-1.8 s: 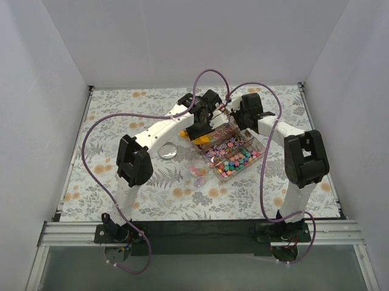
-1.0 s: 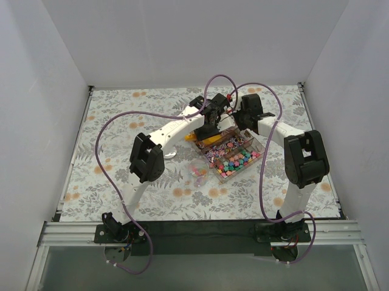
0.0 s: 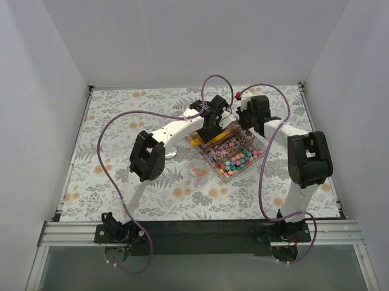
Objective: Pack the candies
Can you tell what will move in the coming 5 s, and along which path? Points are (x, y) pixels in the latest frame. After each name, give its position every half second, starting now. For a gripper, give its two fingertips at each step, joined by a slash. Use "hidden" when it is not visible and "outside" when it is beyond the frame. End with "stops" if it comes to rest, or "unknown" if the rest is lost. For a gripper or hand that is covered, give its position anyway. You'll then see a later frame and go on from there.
orange scoop: (214, 136) (218, 133) (219, 135) (220, 134) (221, 134) (222, 133) (220, 132) (218, 131) (214, 133) (205, 137) (189, 147)
robot's left gripper: (204, 140)/(207, 144) (211, 137)/(213, 140) (210, 138)/(213, 142) (210, 138)/(213, 142) (211, 137)/(214, 141) (211, 138)/(214, 141) (210, 135)/(213, 139) (209, 136)/(212, 140) (206, 136)/(209, 140) (190, 141)/(192, 145) (176, 154)/(177, 159)
robot's right gripper: (239, 122)/(239, 122) (239, 122)/(239, 122) (239, 122)/(239, 122) (240, 122)/(240, 122) (240, 122)/(240, 122) (241, 123)/(241, 123) (240, 124)/(244, 123) (242, 119)/(249, 117) (246, 124)/(254, 121) (246, 132)/(255, 130) (243, 142)/(251, 140)

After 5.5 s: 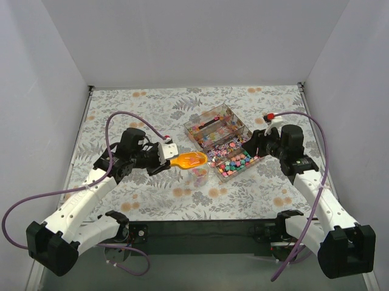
orange scoop: (182, 161) (177, 162) (176, 163) (176, 165) (177, 167) (181, 168) (187, 167) (193, 162) (198, 151) (203, 136) (199, 136)
robot's left gripper: (170, 162)/(171, 167) (164, 162)/(166, 168) (163, 163)/(165, 168) (164, 163)/(165, 169) (165, 162)/(166, 167) (168, 162)/(168, 168) (170, 163)/(170, 168) (175, 160)/(175, 166) (185, 143)/(187, 148) (194, 135)/(196, 139) (190, 135)/(191, 139)
robot's right gripper: (242, 144)/(251, 142) (244, 144)/(253, 142) (244, 145)/(256, 142) (245, 145)/(259, 142) (246, 147)/(260, 144) (245, 147)/(260, 144) (244, 147)/(261, 144) (243, 147)/(261, 144) (239, 139)/(255, 136) (236, 127)/(249, 125) (237, 124)/(248, 121)

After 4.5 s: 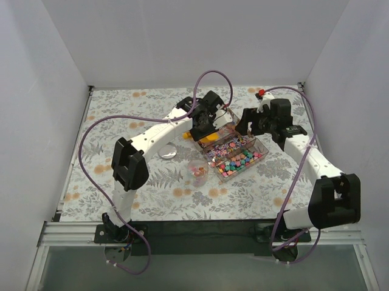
orange scoop: (203, 136) (199, 136) (200, 134) (203, 136) (208, 136) (215, 134) (215, 135) (215, 126) (215, 126) (214, 126) (214, 129)
robot's left gripper: (195, 135)/(197, 139) (190, 135)/(192, 140) (191, 132)/(192, 137) (193, 135)/(195, 140) (198, 136)/(200, 140) (206, 136)/(209, 140) (204, 137)/(206, 141) (204, 129)/(207, 132) (204, 132)/(207, 136) (207, 127)/(210, 131) (205, 130)/(208, 134)
robot's right gripper: (236, 128)/(250, 126) (236, 125)/(248, 123) (238, 123)/(244, 121) (240, 125)/(242, 124) (240, 124)/(240, 124) (239, 124)/(239, 124) (233, 125)/(240, 122) (233, 115)/(241, 113) (229, 117)/(237, 115) (229, 120)/(236, 118) (228, 124)/(235, 122)

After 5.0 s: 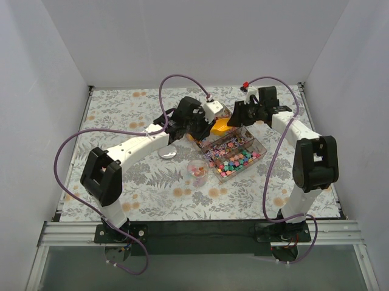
orange scoop: (214, 129) (206, 129) (206, 131) (207, 134) (209, 136) (212, 136) (214, 134) (215, 133) (215, 134) (215, 134) (212, 135)
robot's left gripper: (205, 130)/(208, 134) (199, 128)/(201, 132) (198, 132)/(200, 135) (201, 134)/(203, 138) (201, 134)/(203, 138) (204, 137)/(206, 141) (207, 136)/(210, 140) (207, 138)/(209, 142) (207, 138)/(209, 141) (206, 138)/(209, 142) (201, 138)/(203, 142)
robot's right gripper: (228, 124)/(235, 122) (234, 123)/(243, 120) (234, 125)/(242, 123) (235, 125)/(240, 123) (237, 123)/(237, 123) stops

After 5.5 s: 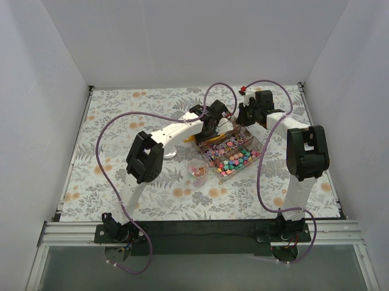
orange scoop: (208, 137) (208, 137) (208, 138) (208, 138) (212, 137) (214, 137) (214, 135) stops
robot's left gripper: (196, 136)/(198, 140) (203, 133)/(204, 138) (197, 136)/(198, 140) (198, 135)/(199, 139) (205, 134)/(207, 138) (205, 138)/(207, 142) (206, 138)/(209, 142) stops

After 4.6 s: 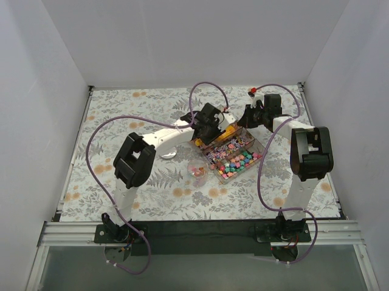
orange scoop: (218, 134) (216, 135) (216, 133) (203, 138) (192, 147) (183, 161) (177, 170) hidden hidden hidden hidden
robot's left gripper: (210, 138)/(212, 142) (207, 139)/(209, 143) (205, 137)/(207, 141) (193, 138)/(196, 142) (171, 155)/(173, 161) (163, 167)/(164, 173) (164, 165)/(164, 171) (166, 164)/(166, 170) (169, 164)/(169, 169) (169, 161)/(169, 167) (178, 158)/(179, 164)
robot's right gripper: (237, 123)/(237, 123) (237, 123)/(237, 123) (233, 123)/(241, 122) (240, 118)/(251, 117) (244, 137)/(256, 135) (244, 143)/(257, 141) (245, 145)/(257, 144) (244, 146)/(257, 144) (244, 146)/(257, 144) (244, 147)/(256, 145) (237, 147)/(247, 144)

